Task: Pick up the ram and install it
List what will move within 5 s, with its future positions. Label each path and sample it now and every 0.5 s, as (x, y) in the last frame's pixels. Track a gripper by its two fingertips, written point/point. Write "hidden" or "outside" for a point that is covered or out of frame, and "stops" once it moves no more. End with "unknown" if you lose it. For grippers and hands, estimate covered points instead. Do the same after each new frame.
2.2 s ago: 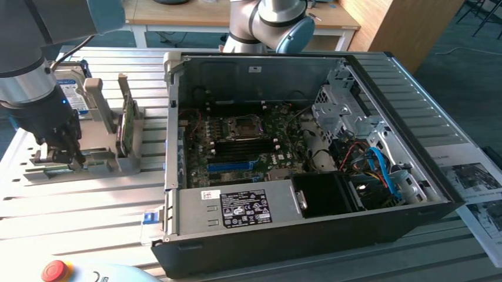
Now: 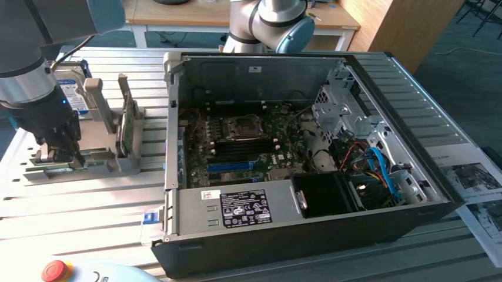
green RAM stick: (66, 168) (65, 167) (65, 166) (64, 165) (63, 163) (61, 161) (60, 159) (58, 156) (56, 154) (53, 150) (49, 145)
gripper: (79, 166)/(79, 166) (79, 165)/(79, 166) (78, 164)/(78, 165) (78, 163)/(77, 164) (77, 162)/(76, 162) (76, 160)/(75, 161) (74, 158)/(74, 159) (72, 155)/(72, 156) (70, 152)/(70, 152) (67, 148)/(67, 149) (65, 144)/(64, 144)

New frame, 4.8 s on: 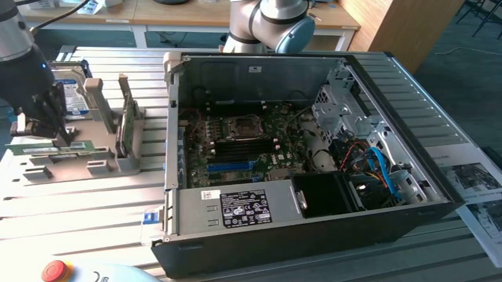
green RAM stick: (50, 147) (46, 143) (43, 138) (39, 134) (35, 129) (30, 122) (24, 113) (18, 104) (12, 95) (9, 90) (12, 91)
gripper: (66, 145)/(65, 146) (63, 141)/(63, 142) (60, 136)/(60, 137) (57, 132)/(56, 132) (53, 126)/(53, 127) (50, 121)/(49, 122) (46, 116)/(46, 116) (42, 110)/(42, 111) (36, 101)/(36, 102) (27, 88)/(27, 88) (27, 88)/(27, 88)

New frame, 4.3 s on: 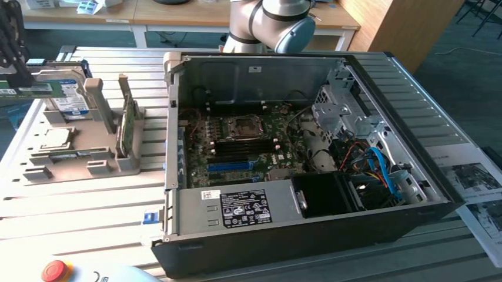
green RAM stick: (8, 90) (11, 90) (14, 91) (17, 91) (21, 92) (27, 93) (33, 93) (39, 94) (45, 94) stops
gripper: (28, 88)/(27, 89) (27, 88)/(27, 88) (29, 88)/(28, 89) (34, 89)/(33, 90) (40, 90)/(39, 91) (46, 91)/(46, 92) (53, 92)/(53, 93) (60, 93)/(59, 94) (65, 93)/(65, 94) stops

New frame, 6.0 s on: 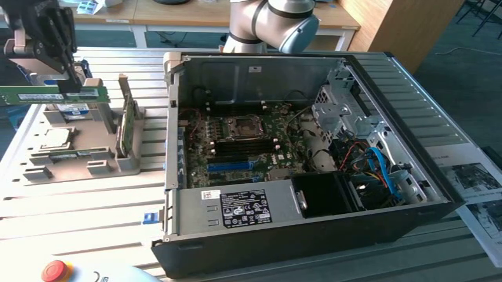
green RAM stick: (53, 95) (58, 95) (62, 95) (67, 95) (73, 95) (78, 96) (84, 96) (91, 97) (98, 97) (104, 97) (111, 98)
gripper: (74, 93)/(74, 94) (80, 93)/(79, 94) (84, 93)/(83, 94) (87, 93)/(87, 94) (93, 93)/(92, 94) (99, 94)/(99, 95) (105, 94)/(105, 95) (111, 95)/(111, 95) (117, 95)/(117, 96) (124, 95)/(123, 96) (130, 96)/(130, 96)

